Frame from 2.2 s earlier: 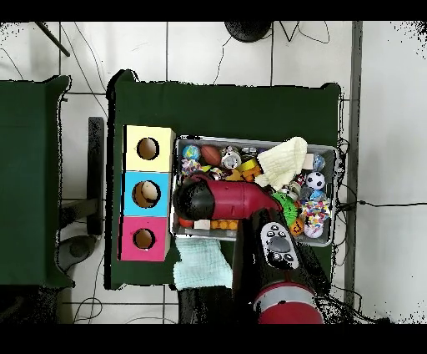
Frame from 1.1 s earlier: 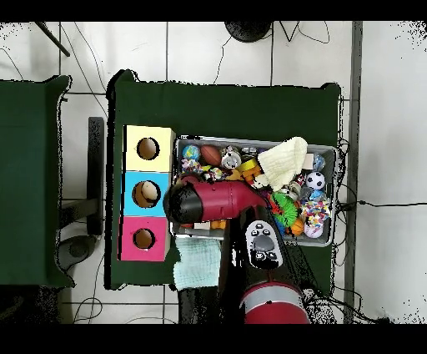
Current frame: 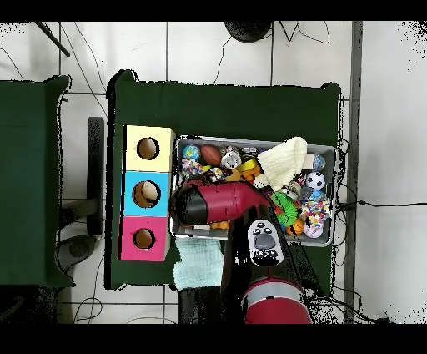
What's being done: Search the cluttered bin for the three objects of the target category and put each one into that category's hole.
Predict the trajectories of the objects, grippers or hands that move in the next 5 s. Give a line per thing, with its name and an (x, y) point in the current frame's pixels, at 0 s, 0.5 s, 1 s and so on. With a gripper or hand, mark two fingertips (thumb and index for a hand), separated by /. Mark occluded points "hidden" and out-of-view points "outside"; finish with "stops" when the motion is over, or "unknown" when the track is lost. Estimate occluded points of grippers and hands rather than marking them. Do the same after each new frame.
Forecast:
gripper: (197, 179)/(209, 175) (205, 180)/(218, 176) (217, 182)/(229, 178) (219, 186)/(231, 183) (218, 187)/(229, 184) (216, 186)/(228, 184) (213, 179)/(225, 177) (185, 169)/(197, 164) (174, 168)/(187, 163) (175, 172)/(187, 167) (175, 180)/(187, 174)

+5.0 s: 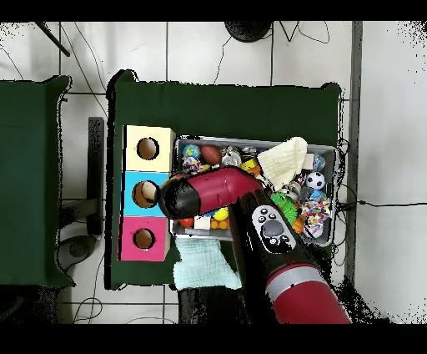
human hand: outside outside outside outside (0, 90)/(1, 100) (0, 136)/(1, 150) (0, 89)/(1, 100) outside outside outside outside
gripper: (175, 180)/(187, 174) (186, 182)/(197, 176) (197, 180)/(208, 175) (204, 180)/(216, 175) (210, 186)/(223, 182) (208, 191)/(220, 187) (215, 196)/(227, 193) (216, 196)/(228, 193) (209, 183)/(222, 181) (196, 178)/(209, 175) (194, 182)/(206, 179)

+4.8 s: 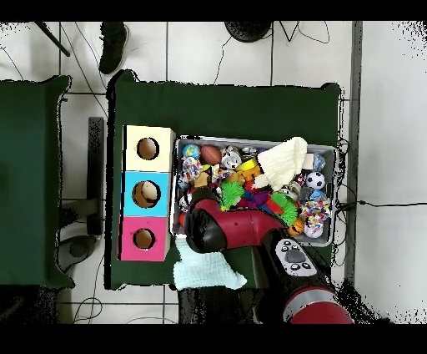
gripper: (195, 179)/(207, 176) (192, 187)/(204, 184) (192, 188)/(204, 184) (193, 184)/(205, 181) (197, 182)/(209, 178) (203, 175)/(215, 172) (207, 172)/(219, 169) stops

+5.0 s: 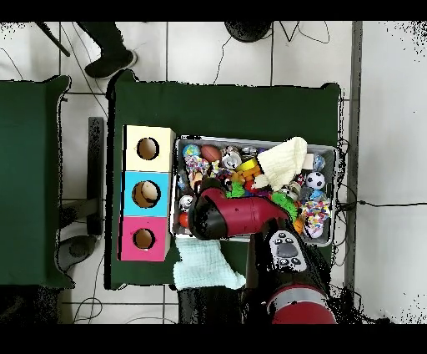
gripper: (208, 174)/(220, 170) (208, 174)/(220, 170) (208, 173)/(220, 170) (209, 170)/(221, 167) (210, 164)/(222, 161) (210, 161)/(222, 158) (210, 162)/(222, 158) (208, 164)/(220, 160) (210, 165)/(222, 161) (213, 166)/(225, 162) (213, 166)/(225, 162)

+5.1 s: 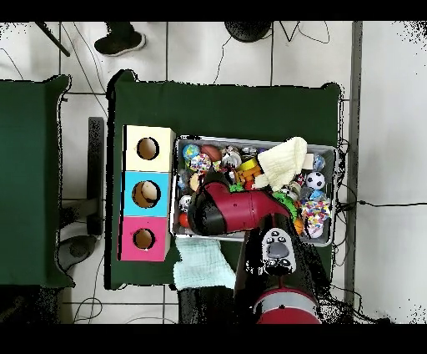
gripper: (214, 166)/(226, 162) (218, 166)/(230, 162) (215, 172)/(227, 168) (211, 179)/(223, 175) (208, 180)/(220, 176) (208, 179)/(220, 175) (206, 177)/(218, 173) (207, 176)/(219, 173) (208, 176)/(220, 173) (210, 176)/(222, 173) (212, 176)/(224, 173)

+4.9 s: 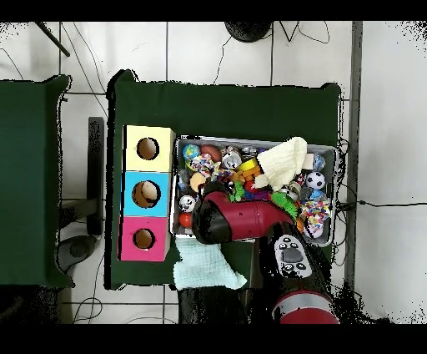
gripper: (212, 176)/(224, 173) (212, 174)/(224, 170) (211, 171)/(223, 167) (210, 167)/(222, 164) (204, 168)/(216, 164) (204, 168)/(216, 164) (207, 169)/(219, 165) (212, 169)/(224, 166) (220, 167)/(232, 164) (221, 165)/(233, 162) (218, 169)/(230, 166)

